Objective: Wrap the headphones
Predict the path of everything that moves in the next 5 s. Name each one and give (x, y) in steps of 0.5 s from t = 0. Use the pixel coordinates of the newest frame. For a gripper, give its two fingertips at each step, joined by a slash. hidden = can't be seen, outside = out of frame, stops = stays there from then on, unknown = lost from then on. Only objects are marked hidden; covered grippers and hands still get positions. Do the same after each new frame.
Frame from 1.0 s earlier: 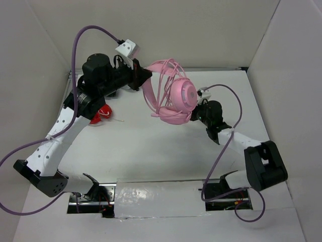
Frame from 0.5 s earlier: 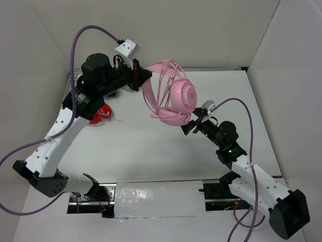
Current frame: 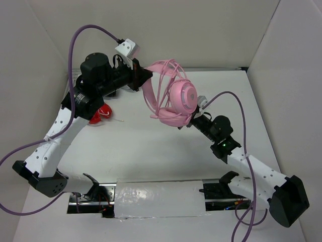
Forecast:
pink headphones with cable: (171, 94) (172, 95) (172, 94) (169, 87) (163, 87) (161, 89) (155, 87) (157, 94) (152, 111) (154, 116) (154, 116)
robot's left gripper: (152, 73)/(152, 73) (153, 72)/(153, 72) (152, 72)/(152, 72) (147, 70)/(147, 70) (139, 86)/(139, 86) (138, 93)/(138, 93) (132, 91)/(132, 91) (132, 103)/(132, 103) (132, 122)/(132, 122) (137, 127)/(137, 127) (135, 129)/(143, 124)
robot's right gripper: (169, 112)/(182, 100) (163, 105)/(171, 97) (166, 100)/(166, 99) (163, 107)/(164, 106) (166, 116)/(167, 115) (166, 121)/(167, 121) (167, 115)/(168, 115) (164, 121)/(165, 121) (166, 131)/(167, 130) (171, 130)/(172, 130) (170, 131)/(173, 130)

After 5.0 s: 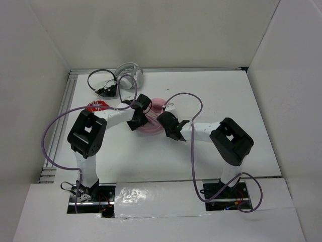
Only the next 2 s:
robot's left gripper: (135, 129)/(143, 124) (134, 127)/(148, 120) (131, 119)/(146, 112) (119, 126)/(135, 119) (114, 130)/(130, 122)
robot's right gripper: (170, 131)/(173, 130) (163, 131)/(173, 128) (166, 120)/(182, 116) (188, 113)/(205, 116) (196, 112)/(212, 118)

